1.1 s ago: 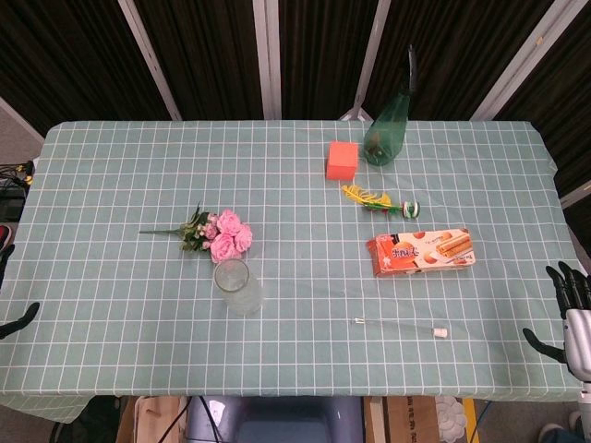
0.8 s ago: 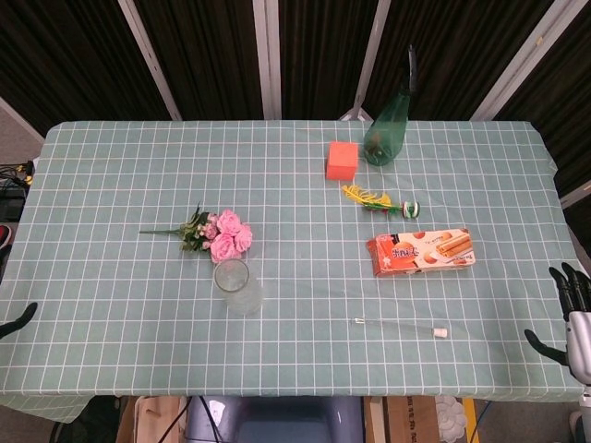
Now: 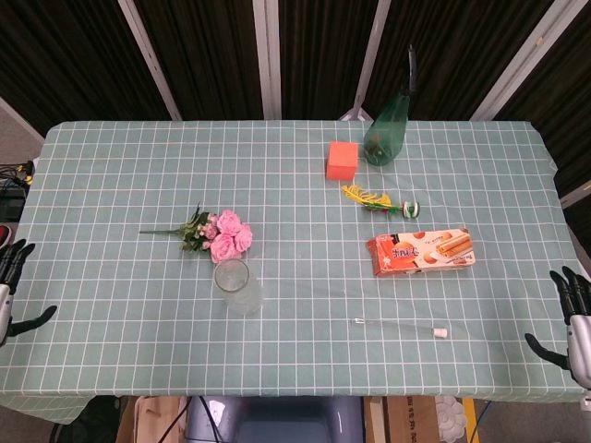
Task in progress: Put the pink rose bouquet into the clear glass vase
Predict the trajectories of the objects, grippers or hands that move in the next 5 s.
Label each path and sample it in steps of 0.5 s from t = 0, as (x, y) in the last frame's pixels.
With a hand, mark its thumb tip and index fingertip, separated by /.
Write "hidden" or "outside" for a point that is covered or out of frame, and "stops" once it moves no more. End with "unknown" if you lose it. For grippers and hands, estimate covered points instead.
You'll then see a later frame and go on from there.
pink rose bouquet: (211, 234) (211, 234) (211, 234) (211, 234) (211, 234) (212, 234) (216, 235) (213, 229) (191, 209) (197, 219) (227, 243)
left robot hand: (54, 307)/(34, 245) (80, 278)/(77, 211) (142, 250)/(145, 189) (185, 254)/(192, 196) (205, 258)/(215, 201) (213, 256)/(225, 204) (217, 250)/(228, 212) (211, 245)/(219, 205) (178, 231)/(181, 182) (184, 252)/(212, 181) (223, 281)/(251, 200)

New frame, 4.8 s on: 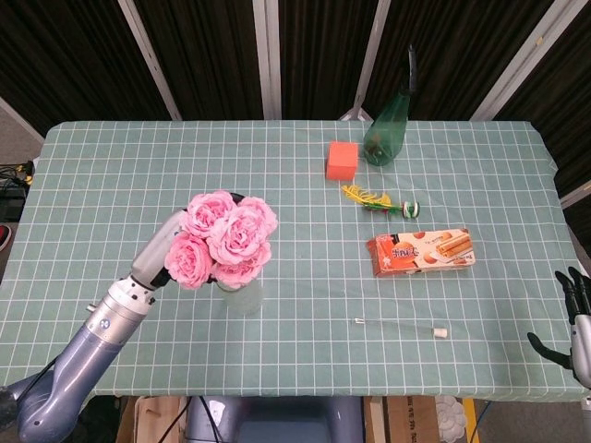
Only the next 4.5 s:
pink rose bouquet: (221, 240) (236, 248) (238, 254) (236, 263) (227, 269) (225, 276) stops
left robot hand: (217, 276)/(243, 197) (231, 288)/(262, 205) (235, 292)/(263, 214) (231, 297)/(259, 226) (223, 303)/(254, 233) (222, 311)/(250, 236) (208, 307)/(227, 229) (163, 293)/(165, 217) (66, 310)/(43, 245) (72, 318)/(49, 255)
right robot hand: (529, 334)/(556, 272) (530, 333)/(559, 271) (532, 334)/(561, 272) (532, 334)/(560, 272) (531, 333)/(559, 272) (531, 334)/(561, 272) (532, 334)/(561, 272) (531, 335)/(560, 273) (521, 338)/(541, 274) (511, 336)/(526, 273)

